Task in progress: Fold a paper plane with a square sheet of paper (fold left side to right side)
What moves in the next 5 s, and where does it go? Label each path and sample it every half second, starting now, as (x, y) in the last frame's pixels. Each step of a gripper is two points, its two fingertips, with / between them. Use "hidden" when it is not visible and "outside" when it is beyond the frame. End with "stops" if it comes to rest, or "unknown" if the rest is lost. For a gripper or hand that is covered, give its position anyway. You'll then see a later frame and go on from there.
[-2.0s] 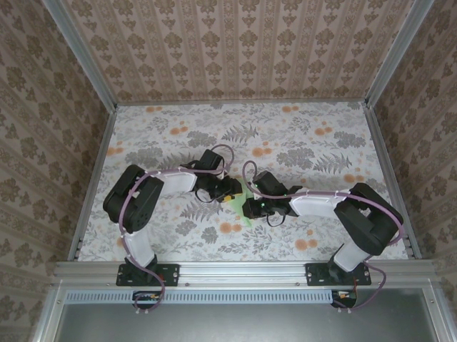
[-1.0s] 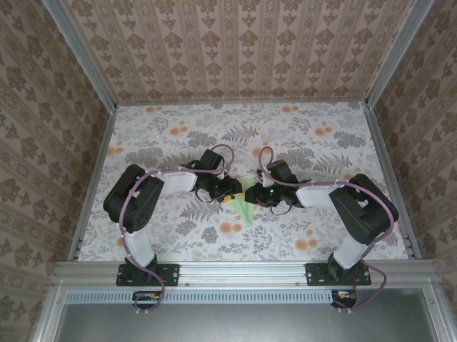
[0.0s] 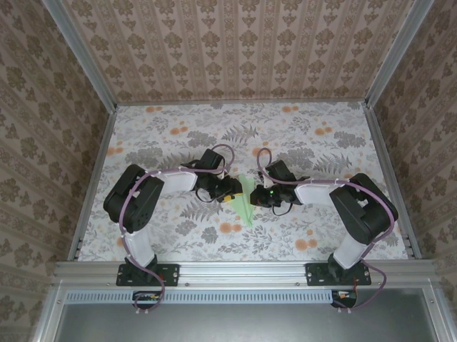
robot's left gripper: (233, 197)/(241, 194) (233, 197)/(241, 194) (233, 198)/(241, 194) (240, 185)/(244, 184) (245, 189)/(248, 188) (243, 192)/(245, 191) stops
robot's right gripper: (250, 202)/(252, 202) (251, 201)/(252, 201) (251, 201)/(252, 202) (251, 202)/(252, 202) (251, 202)/(252, 202) (251, 202)/(252, 202) (251, 196)/(258, 196) (247, 215)/(255, 214) (248, 218)/(253, 217) stops

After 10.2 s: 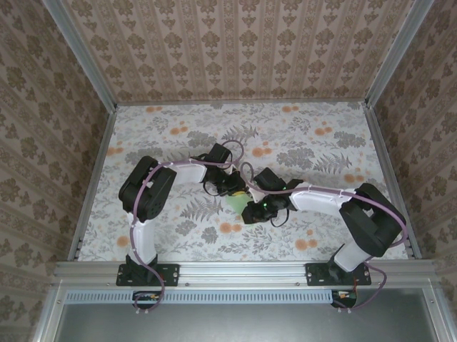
robot's left gripper: (243, 193)/(244, 192) (243, 193)/(244, 192) (243, 193)/(244, 192) (243, 193)/(244, 192) (243, 193)/(244, 192) (241, 192)/(242, 191) (246, 198)/(247, 197) (247, 204)/(247, 204) (246, 204)/(246, 204) (240, 191)/(241, 191) (233, 177)/(233, 177)

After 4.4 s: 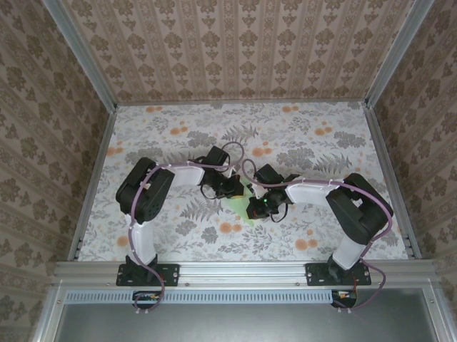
light green folded paper: (239, 198) (239, 198) (240, 197) (242, 197) (243, 197) (241, 177) (242, 170) (243, 166) (244, 162) hidden (257, 181)
robot's left gripper: (243, 195)/(243, 195) (234, 178)/(235, 178) (219, 167)/(225, 165) (228, 188)/(235, 185) (240, 190)/(246, 187) (243, 173)/(244, 173) (237, 145)/(237, 145) (238, 147)/(238, 147) (232, 150)/(238, 146) (192, 155)/(203, 151) (175, 169)/(187, 163)
robot's right gripper: (250, 218)/(250, 218) (250, 218)/(250, 218) (247, 218)/(249, 218) (249, 194)/(260, 194) (257, 192)/(268, 192) (258, 193)/(273, 197) (243, 186)/(249, 191) (243, 170)/(245, 173) (249, 173)/(250, 174) (259, 176)/(260, 176) (265, 185)/(265, 184)

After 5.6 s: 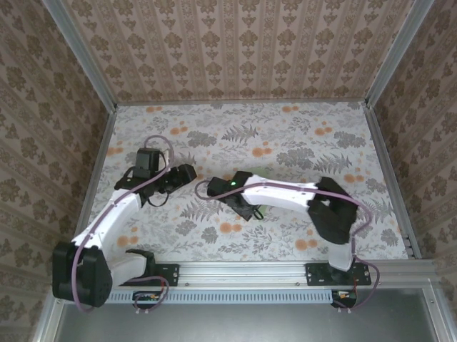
light green folded paper: (257, 189) (254, 190) (252, 192) (249, 193) (247, 198) stops
robot's left gripper: (184, 181)/(195, 174) (224, 191)/(235, 186) (245, 181)/(251, 178) (244, 179)/(244, 179) (240, 184)/(240, 184) (240, 185)/(240, 185) (239, 184)/(239, 184) (234, 185)/(240, 183) (230, 188)/(243, 195) (240, 207)/(254, 219) (236, 205)/(248, 215)
robot's right gripper: (251, 209)/(261, 196) (259, 196)/(283, 191) (262, 191)/(285, 190) (265, 186)/(285, 187) (255, 180)/(266, 183) (250, 183)/(257, 185) (250, 184)/(254, 185) (255, 186)/(255, 186) (256, 182)/(256, 183) (251, 182)/(251, 182) (251, 184)/(252, 184)

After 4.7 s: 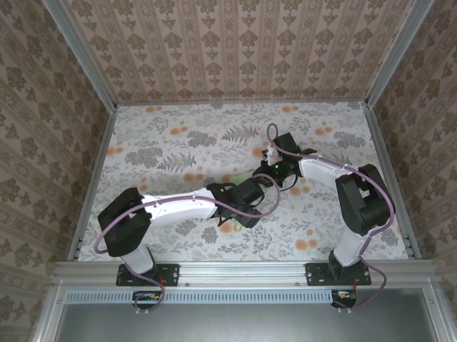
light green folded paper: (245, 197) (244, 196) (243, 196) (243, 194) (247, 193) (253, 192) stops
robot's left gripper: (239, 205)/(253, 217) (237, 207)/(246, 213) (241, 209)/(243, 211) (241, 204)/(242, 205) (249, 204)/(250, 205) (253, 203)/(254, 203) (255, 200)/(256, 200) (257, 198)/(257, 198) (254, 199)/(255, 199) (254, 199)/(255, 199) (248, 198)/(254, 194)
robot's right gripper: (251, 183)/(252, 183) (251, 185)/(251, 185) (250, 183)/(253, 184) (266, 170)/(279, 175) (270, 189)/(284, 194) (265, 188)/(278, 193) (260, 187)/(269, 192) (258, 186)/(266, 192) (256, 182)/(263, 187) stops

